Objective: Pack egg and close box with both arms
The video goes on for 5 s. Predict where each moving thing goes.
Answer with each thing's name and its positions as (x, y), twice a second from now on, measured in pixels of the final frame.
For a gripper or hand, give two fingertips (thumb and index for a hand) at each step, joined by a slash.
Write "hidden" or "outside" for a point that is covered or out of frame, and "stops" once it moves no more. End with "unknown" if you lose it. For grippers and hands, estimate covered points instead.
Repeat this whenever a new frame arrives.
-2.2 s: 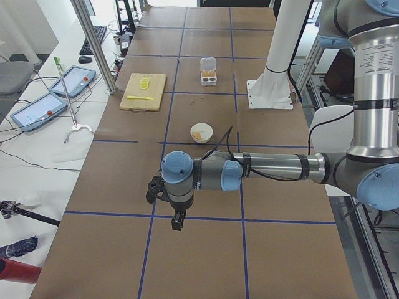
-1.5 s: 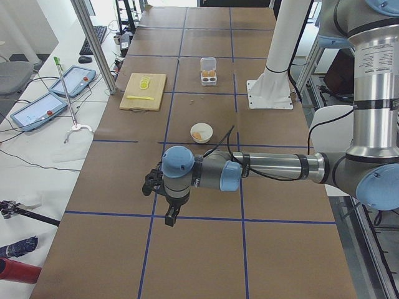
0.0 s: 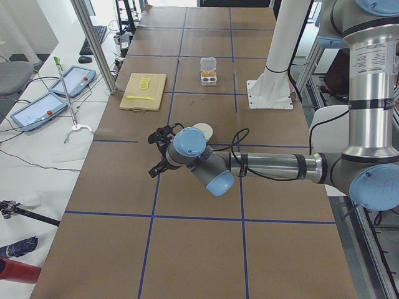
hand on the right: outside outside outside outside outside outside outside outside outside (33, 52)/(36, 56) (55, 53)/(59, 57)
robot's left gripper: (151, 176)/(170, 164) (172, 161)/(189, 150) (178, 154)/(195, 144) (181, 146)/(197, 136) (190, 133)/(202, 122) (193, 127)/(204, 116) (194, 131)/(205, 121) (196, 135)/(206, 126) stops

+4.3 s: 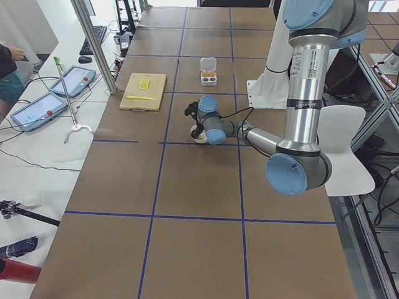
hand on the right: (22, 52)/(25, 56) (45, 53)/(48, 57) (67, 54)/(71, 57) (84, 55)/(88, 57) stops
hand on the left: outside outside outside (79, 28)/(83, 27) (79, 28)/(83, 27) (79, 28)/(83, 27) (79, 27)/(83, 27) (84, 28)/(88, 28) (91, 30)/(95, 30) (96, 32)/(101, 31) (96, 32)/(101, 31)

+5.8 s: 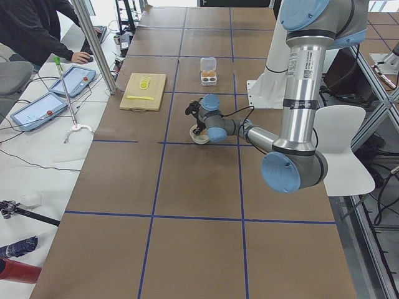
brown egg: (199, 132) (200, 129) (200, 124) (198, 110) (196, 96) (199, 85) (206, 74) (208, 69) stops
hand on the left: (96, 32)/(101, 31) (96, 32)/(101, 31) (96, 32)/(101, 31) (96, 32)/(101, 31) (96, 32)/(101, 31) (96, 32)/(101, 31) (96, 32)/(101, 31) (92, 32)/(97, 32) (87, 32)/(91, 33) (81, 32)/(85, 34) (80, 37)/(86, 39)
robot's left gripper: (198, 134)/(203, 129) (197, 133)/(203, 128) (199, 129)/(204, 124) (198, 118)/(204, 113) (196, 96)/(201, 90) (196, 74)/(201, 68) (205, 72)/(209, 66) (206, 75)/(211, 70) (207, 72)/(212, 67) (206, 69)/(212, 66) (205, 73)/(210, 70)

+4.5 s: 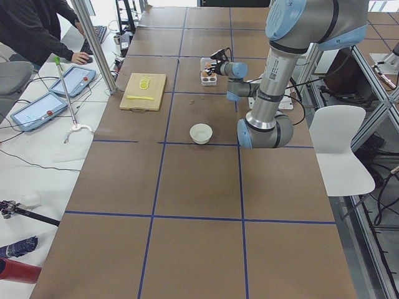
hand on the right: (85, 55)/(90, 57) (85, 55)/(90, 57) (85, 55)/(89, 57) (85, 55)/(90, 57) (85, 55)/(90, 57) (85, 55)/(90, 57) (85, 55)/(90, 57) (78, 42)/(82, 46) (75, 31)/(79, 36) (75, 23)/(78, 29) (75, 16)/(78, 22)
hand on the left: (81, 32)/(85, 34) (80, 38)/(86, 39) (79, 43)/(86, 44) (75, 43)/(81, 43) (74, 43)/(79, 42) (73, 43)/(79, 42) (73, 42)/(79, 42) outside outside outside outside

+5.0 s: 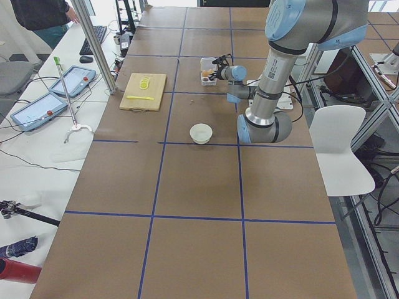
hand on the right: (75, 16)/(78, 22) outside outside outside outside outside outside outside outside (312, 49)/(309, 55) (323, 71)/(321, 77)
robot's left gripper: (209, 76)/(215, 73) (209, 76)/(215, 72) (208, 76)/(215, 72) (207, 76)/(216, 71) (204, 75)/(213, 70) (194, 75)/(206, 69) (175, 84)/(188, 76) (152, 107)/(166, 100) (143, 171)/(156, 157) (177, 215)/(183, 194) (190, 222)/(194, 199)
robot's right gripper: (206, 6)/(205, 1) (206, 6)/(205, 1) (206, 6)/(205, 1) (206, 6)/(205, 1) (206, 6)/(205, 1) (206, 6)/(205, 1) (205, 5)/(205, 0) (204, 5)/outside (200, 3)/outside (197, 4)/outside (191, 15)/(192, 11)

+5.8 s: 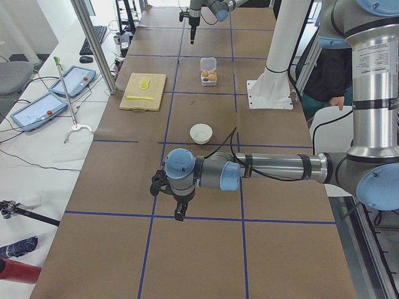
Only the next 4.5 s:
white chair: (342, 151) (345, 157) (349, 163) (352, 169) (357, 182) (362, 200) (369, 231) (374, 259) (376, 281) (379, 292)
robot's left gripper: (183, 216)/(189, 195) (176, 210)/(183, 189) (175, 209)/(182, 188) stops
robot's right gripper: (191, 42)/(192, 36) (205, 60)/(205, 53) (207, 67)/(208, 61) (198, 59)/(200, 52) (192, 42)/(191, 34) (192, 22)/(192, 15) (197, 10)/(197, 4) (206, 5)/outside stops

